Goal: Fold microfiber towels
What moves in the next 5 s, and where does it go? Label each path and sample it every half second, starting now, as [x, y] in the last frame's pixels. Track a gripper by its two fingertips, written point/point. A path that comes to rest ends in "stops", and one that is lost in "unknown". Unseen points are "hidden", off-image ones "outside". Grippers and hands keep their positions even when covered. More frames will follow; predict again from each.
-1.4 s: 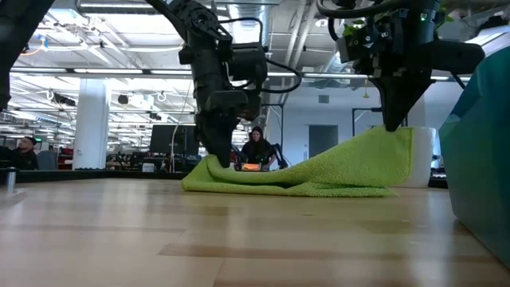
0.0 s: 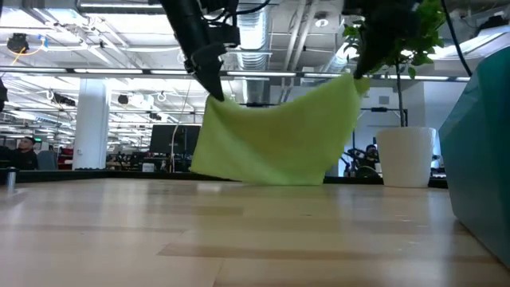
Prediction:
green microfiber towel: [280, 140] [271, 149] [261, 159] [252, 168] [250, 173] [248, 178] [249, 182] [257, 179] [265, 176] [281, 175] [306, 177]
robot's left gripper: [222, 100]/[222, 100] [194, 149]/[194, 149] [188, 146]/[188, 146] [182, 144]/[182, 144] [177, 147]/[183, 150] [170, 167]/[166, 172] [165, 176]/[161, 182] [161, 183]/[159, 190] [177, 176]/[177, 176] [248, 147]/[248, 147] [310, 154]/[310, 154]
robot's right gripper: [356, 76]/[356, 76] [376, 124]/[376, 124] [338, 140]/[338, 140] [327, 148]/[327, 147] [323, 146]/[322, 139] [321, 123]/[315, 124] [326, 119]/[317, 121] [326, 120]/[318, 121] [337, 122]/[330, 124] [327, 82]/[322, 89] [339, 46]/[333, 58]

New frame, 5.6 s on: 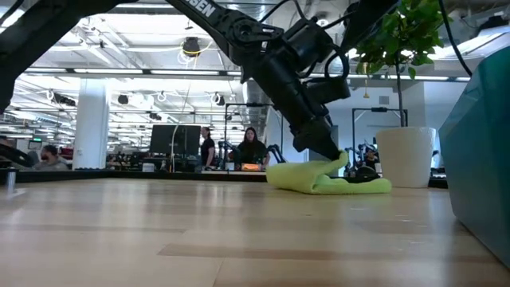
green microfiber towel: [321, 177] [322, 180] [323, 181] [323, 181] [323, 181] [323, 181] [324, 181] [353, 174] [384, 139] hidden hidden
robot's left gripper: [339, 158]/[340, 159] [335, 149]/[338, 154] [290, 140]/[292, 140] [261, 115]/[263, 116] [244, 104]/[248, 108] [244, 104]/[248, 108] [244, 104]/[247, 108] [243, 104]/[246, 109] [235, 102]/[235, 108] [233, 89]/[231, 94] [227, 58]/[229, 60]
robot's right gripper: [349, 41]/[342, 53] [359, 47]/[351, 58] [404, 95]/[386, 98] [383, 133]/[365, 128] [359, 157]/[342, 148] [351, 191]/[335, 179] [347, 200]/[336, 190] [356, 176]/[356, 176] [374, 107]/[374, 107] outside outside

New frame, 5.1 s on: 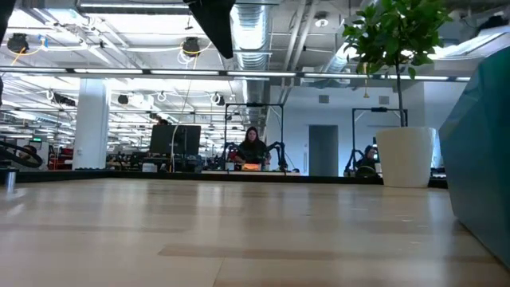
teal plastic bin: [481, 155] [481, 155] [481, 155] [481, 155] [481, 155] [482, 163] [481, 169] stops
robot's left gripper: [227, 57]/[229, 59] [226, 55]/[227, 57] [222, 52]/[222, 53] [216, 52]/[215, 54] [215, 52]/[214, 55] [215, 52]/[214, 55] [214, 53]/[213, 55] [188, 44]/[185, 47] [166, 9]/[166, 9] outside [167, 38]/[167, 38]
robot's right gripper: outside outside outside outside outside outside outside outside [443, 18]/[443, 19] [446, 10]/[445, 10] [471, 23]/[470, 23]

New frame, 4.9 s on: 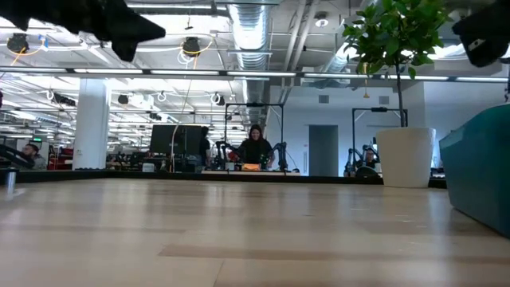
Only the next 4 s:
robot's left gripper: [166, 30]/[166, 30] [169, 45]/[169, 45] [159, 75]/[159, 75] [142, 96]/[142, 96] [139, 105]/[139, 105] stops
robot's right gripper: [458, 25]/[457, 26] [490, 49]/[488, 50] [489, 45]/[488, 45] [471, 51]/[465, 54] stops

